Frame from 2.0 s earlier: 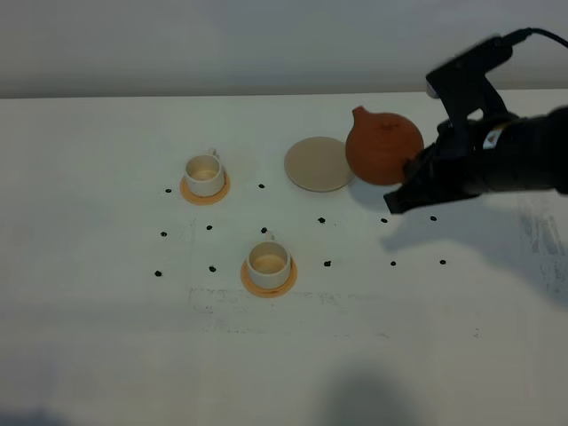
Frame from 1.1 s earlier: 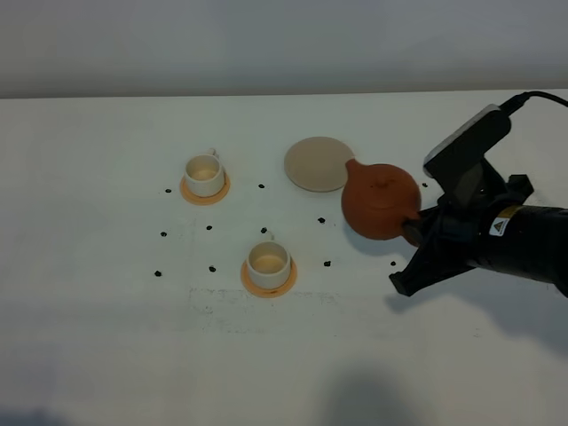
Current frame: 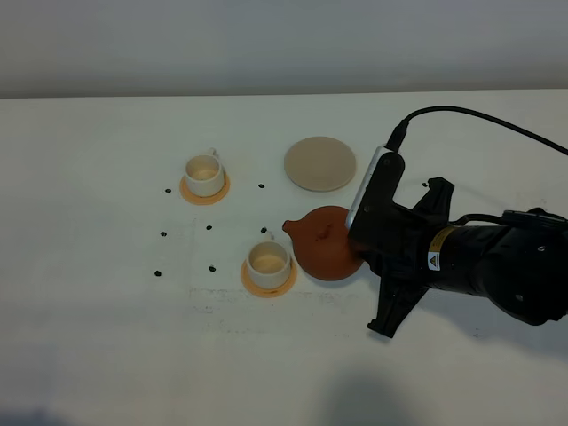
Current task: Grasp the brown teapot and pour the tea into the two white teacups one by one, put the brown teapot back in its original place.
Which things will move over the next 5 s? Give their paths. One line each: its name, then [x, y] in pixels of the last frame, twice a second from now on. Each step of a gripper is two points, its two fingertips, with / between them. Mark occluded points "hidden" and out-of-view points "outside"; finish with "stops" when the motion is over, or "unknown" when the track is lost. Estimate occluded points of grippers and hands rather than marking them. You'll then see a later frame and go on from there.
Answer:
brown teapot: [328, 243] [318, 237] [322, 243] [324, 243] [327, 240] [328, 233] [330, 230] [330, 229] [328, 224] [326, 222] [323, 220]
black robot gripper: [360, 256]/[366, 248] [352, 247]/[356, 237] [357, 251]/[360, 240] [359, 249]/[361, 239] [362, 246]/[363, 235] [363, 237]/[363, 227] [364, 235]/[364, 224] [365, 233]/[364, 222] [363, 227]/[362, 217] [361, 225]/[360, 215] [358, 225]/[358, 215]

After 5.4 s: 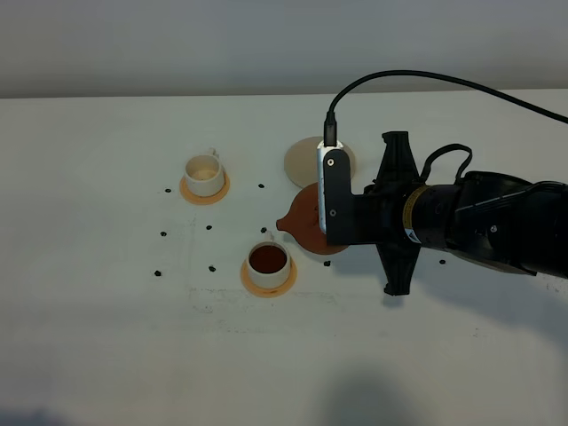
brown teapot: [321, 219] [327, 213] [333, 207] [340, 227] [333, 235] [331, 232] [330, 229] [325, 193] [304, 156] [281, 120] [264, 142]
black robot gripper: [356, 225]/[357, 215] [357, 225]/[361, 215] [359, 224]/[366, 216] [363, 242]/[370, 234] [353, 248]/[360, 241] [352, 247]/[359, 239] [350, 246]/[358, 238] [347, 211]/[355, 203] [328, 174]/[335, 166] [308, 137]/[314, 129] [293, 155]/[298, 147]

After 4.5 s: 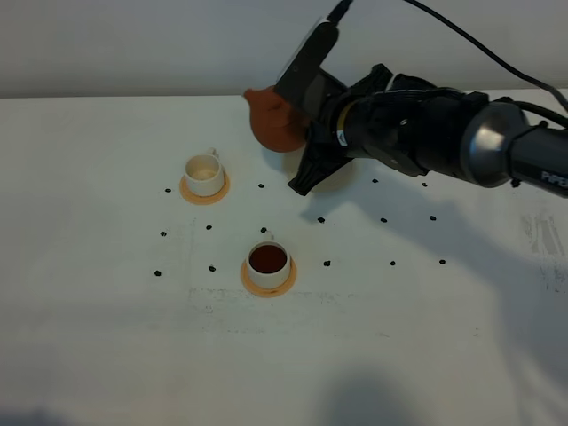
brown teapot: [280, 119] [264, 143] [252, 158] [250, 159] [251, 163] [253, 159] [252, 149] [249, 143] [244, 139] [241, 137] [235, 134]
black robot gripper: [307, 136]/[313, 128] [292, 156]/[297, 148] [282, 168]/[286, 159] [280, 169]/[283, 160] [280, 171]/[283, 162] [282, 167]/[284, 158] [281, 157]/[283, 148] [280, 150]/[280, 141] [275, 146]/[275, 137] [273, 144]/[273, 135] [268, 141]/[267, 132]

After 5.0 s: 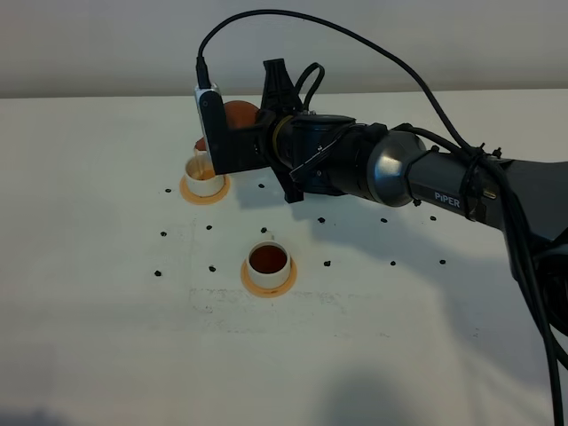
brown teapot: [234, 134] [233, 131] [238, 129] [244, 127] [247, 125] [246, 121] [244, 119] stops
black robot gripper: [268, 141]/[266, 132] [267, 138]/[265, 130] [272, 136]/[269, 128] [276, 134]/[273, 126] [279, 131]/[276, 123] [278, 128]/[274, 120] [276, 126]/[273, 118] [276, 125]/[272, 117] [274, 125]/[270, 117] [270, 126]/[267, 117] [270, 129]/[270, 121]

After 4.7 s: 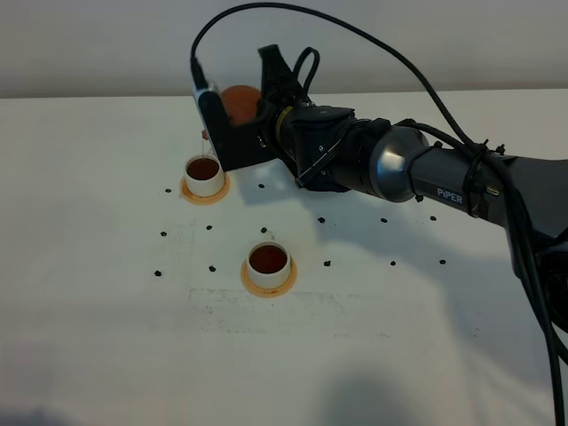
brown teapot: [237, 118] [244, 120] [250, 121] [256, 129] [257, 158] [258, 151] [269, 108] [294, 121] [319, 134] [318, 142] [319, 148]
black robot gripper: [269, 126]/[266, 117] [271, 131]/[272, 123] [273, 136]/[278, 128] [275, 147]/[282, 139] [274, 173]/[281, 165] [274, 165]/[282, 157] [285, 125]/[293, 117] [309, 139]/[317, 132] [332, 153]/[341, 146] [328, 159]/[340, 152] [324, 160]/[344, 154]

